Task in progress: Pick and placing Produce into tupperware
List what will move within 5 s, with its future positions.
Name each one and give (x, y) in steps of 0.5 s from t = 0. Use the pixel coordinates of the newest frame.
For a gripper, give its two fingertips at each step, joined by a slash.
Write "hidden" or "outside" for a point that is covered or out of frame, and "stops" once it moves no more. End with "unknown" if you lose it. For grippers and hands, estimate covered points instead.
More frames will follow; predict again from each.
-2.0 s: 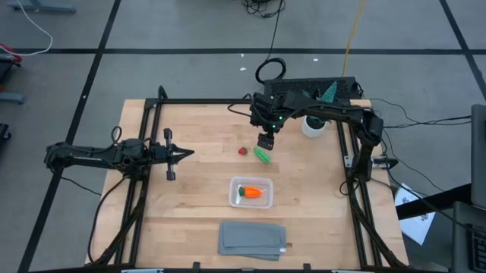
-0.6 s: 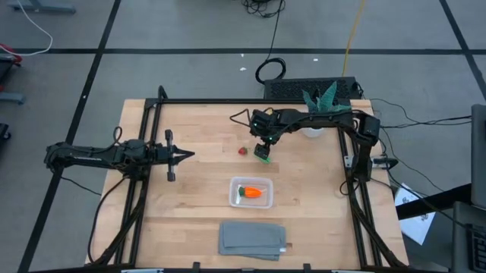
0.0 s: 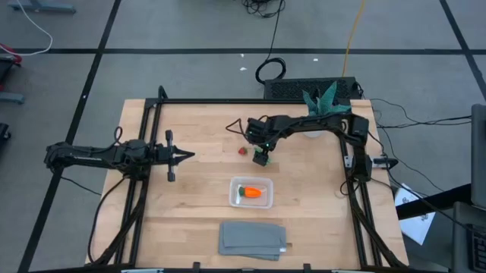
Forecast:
green toy cucumber: (262, 155) (263, 155) (260, 153) (257, 151) (255, 147) (253, 143) (256, 145) (253, 166) (254, 185) (254, 193) hidden
robot's right gripper: (258, 159)/(263, 149) (260, 161)/(265, 151) (261, 159)/(264, 153) (259, 155)/(261, 149) (258, 149)/(260, 143) (257, 146)/(258, 140) (262, 148)/(262, 142) (258, 169)/(257, 162) (260, 188)/(258, 181) (260, 201)/(258, 194) (255, 204)/(253, 197)

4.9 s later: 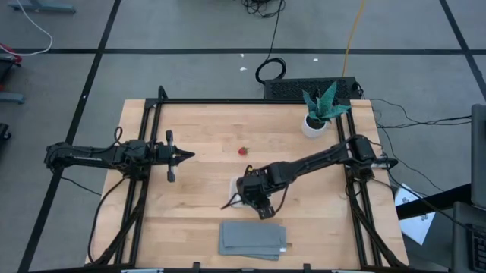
robot's left gripper: (195, 155)/(195, 155) (195, 155)/(195, 155) (195, 155)/(195, 155) (195, 155)/(195, 155) (195, 155)/(195, 155) (195, 155)/(195, 155) (195, 155)/(195, 155) (195, 155)/(195, 155) (195, 152)/(195, 152) (192, 149)/(192, 149) (185, 143)/(185, 143)
robot's right gripper: (255, 205)/(253, 198) (256, 204)/(256, 197) (256, 202)/(255, 195) (256, 200)/(256, 194) (257, 201)/(256, 194) (257, 202)/(256, 194) (258, 202)/(257, 194) (255, 192)/(254, 187) (247, 177)/(247, 177) (258, 154)/(258, 154) (289, 141)/(289, 141)

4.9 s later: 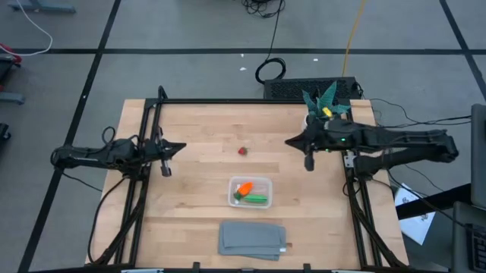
robot's left gripper: (186, 144)/(186, 144) (184, 144)/(184, 144) (185, 145)/(185, 145) (185, 145)/(185, 145) (185, 146)/(185, 146) (191, 139)/(191, 139) (204, 130)/(204, 130) (228, 116)/(228, 116) (247, 106)/(247, 106) (249, 111)/(249, 111) (243, 116)/(243, 116)
robot's right gripper: (285, 141)/(285, 141) (295, 146)/(295, 146) (301, 147)/(301, 147) stops

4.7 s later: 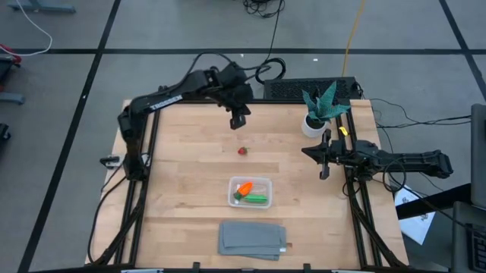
robot's left gripper: (249, 113)/(249, 113) (245, 120)/(245, 120) (244, 126)/(244, 126) (245, 120)/(244, 131) (244, 130)/(243, 143) (246, 145)/(244, 157) stops

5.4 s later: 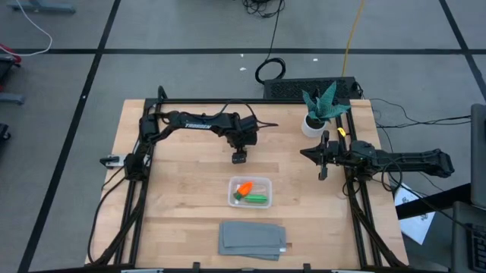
robot's left gripper: (245, 144)/(244, 156) (243, 146)/(242, 158) (244, 146)/(243, 158) (244, 146)/(243, 156) (243, 147)/(243, 151) (245, 146)/(245, 148) (246, 143)/(245, 151) (250, 145)/(247, 160) (254, 140)/(254, 155) stops

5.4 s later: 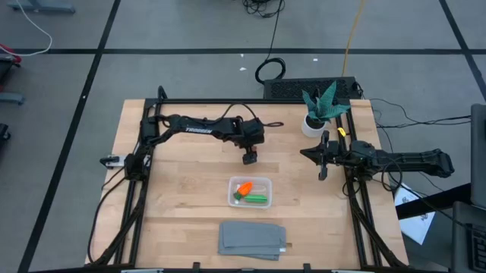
red toy strawberry: (252, 149) (252, 149) (252, 149) (252, 149) (252, 149) (252, 149) (250, 144) (248, 136) (248, 136) (248, 140) (251, 157)
robot's left gripper: (254, 140)/(256, 154) (254, 141)/(257, 155) (252, 140)/(254, 154) (253, 140)/(255, 154) (254, 144)/(254, 152) (254, 144)/(254, 150) (253, 137)/(253, 145) (250, 129)/(251, 137) (249, 131)/(250, 139) (251, 136)/(251, 144) (254, 153)/(254, 161)

